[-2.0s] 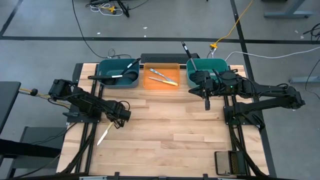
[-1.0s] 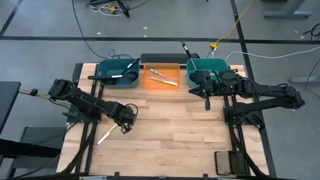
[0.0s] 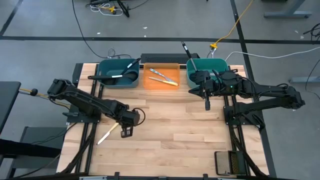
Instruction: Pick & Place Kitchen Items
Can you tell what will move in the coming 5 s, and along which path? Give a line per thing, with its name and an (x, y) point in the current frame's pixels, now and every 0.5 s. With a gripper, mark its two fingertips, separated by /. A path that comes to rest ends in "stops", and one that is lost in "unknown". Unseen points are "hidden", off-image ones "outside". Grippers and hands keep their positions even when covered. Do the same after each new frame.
robot's left gripper: (130, 125)/(130, 125) (125, 124)/(125, 124) (125, 120)/(125, 120) (123, 122)/(123, 122) (119, 121)/(119, 122) (116, 119)/(116, 124) (116, 118)/(117, 125) stops

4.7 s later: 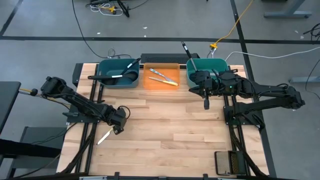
table knife with cream handle: (109, 133) (109, 132) (109, 131) (109, 131) (109, 132) (109, 132) (109, 132) (111, 132) (113, 131) (115, 130) (126, 120)
robot's left gripper: (116, 120)/(120, 126) (116, 121)/(119, 126) (116, 123)/(118, 126) (117, 123)/(118, 126) (117, 124)/(118, 126) (117, 124)/(118, 126) (119, 125)/(120, 127) (119, 126)/(120, 128) (121, 126)/(122, 128) (126, 125)/(126, 127) (136, 114)/(136, 116)

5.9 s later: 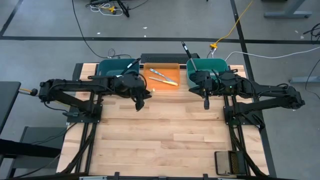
table knife with cream handle: (146, 100) (147, 94) (149, 88) (150, 82) (151, 82) (153, 82) (153, 81) (154, 81) stops
robot's left gripper: (151, 94)/(151, 97) (153, 89)/(154, 91) (153, 77)/(154, 79) (153, 74)/(154, 77) (154, 75)/(155, 77) (155, 74)/(156, 76) (155, 74)/(156, 76) (156, 73)/(157, 75) stops
robot's right gripper: (189, 91)/(189, 90) (189, 90)/(189, 90) (189, 85)/(189, 85) (195, 76)/(195, 76) (195, 73)/(195, 72) (188, 75)/(188, 75) (186, 77)/(187, 74) (177, 81)/(178, 74) (162, 85)/(162, 76) (155, 85)/(156, 76) (154, 84)/(155, 76)

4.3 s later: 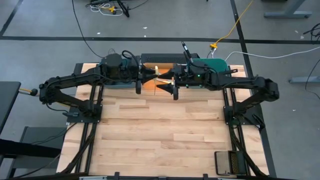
table knife with cream handle: (155, 80) (156, 81) (156, 81) (156, 82) (156, 82) (156, 82) (156, 82) (156, 82) (156, 82) (161, 80) (163, 79)
robot's left gripper: (157, 73)/(158, 76) (158, 74)/(158, 76) (158, 75)/(158, 77) (158, 76)/(158, 79) (158, 76)/(158, 79) (158, 76)/(158, 79) (158, 76)/(158, 80) (158, 75)/(158, 80) (156, 75)/(156, 80) (155, 73)/(155, 78) (146, 69)/(146, 74)
robot's right gripper: (157, 86)/(157, 77) (154, 84)/(155, 76) (154, 84)/(155, 76) (154, 85)/(154, 78) (154, 84)/(154, 79) (155, 83)/(154, 81) (155, 83)/(154, 81) (155, 84)/(154, 82) (155, 84)/(155, 82) (159, 81)/(159, 79) (161, 80)/(161, 78)

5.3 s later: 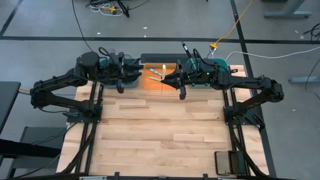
table knife with cream handle: (163, 80) (163, 79) (166, 66) (171, 60) (170, 63) (169, 66) (167, 69) (167, 59) (169, 60) (167, 66) (166, 72)
robot's right gripper: (161, 81)/(161, 78) (161, 80)/(161, 78) (164, 67)/(164, 66) (169, 60)/(170, 59) (169, 62)/(169, 60) (165, 67)/(166, 66) (165, 68)/(166, 67) (166, 59)/(166, 58) (166, 59)/(167, 58) (165, 66)/(165, 65) (163, 72)/(164, 71)

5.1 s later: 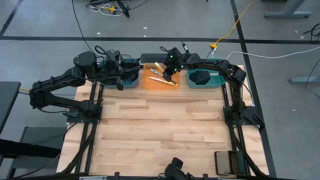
table knife with cream handle: (166, 73) (166, 74) (165, 74) (163, 76) (159, 77) stops
robot's right gripper: (163, 73)/(164, 72) (163, 73)/(163, 72) (162, 74)/(163, 73) (162, 74)/(163, 72) (161, 73)/(163, 69) (160, 68)/(161, 66) (157, 70)/(157, 70) (151, 87)/(151, 87) (167, 106)/(167, 106) (186, 110)/(186, 110) (194, 111)/(194, 111)

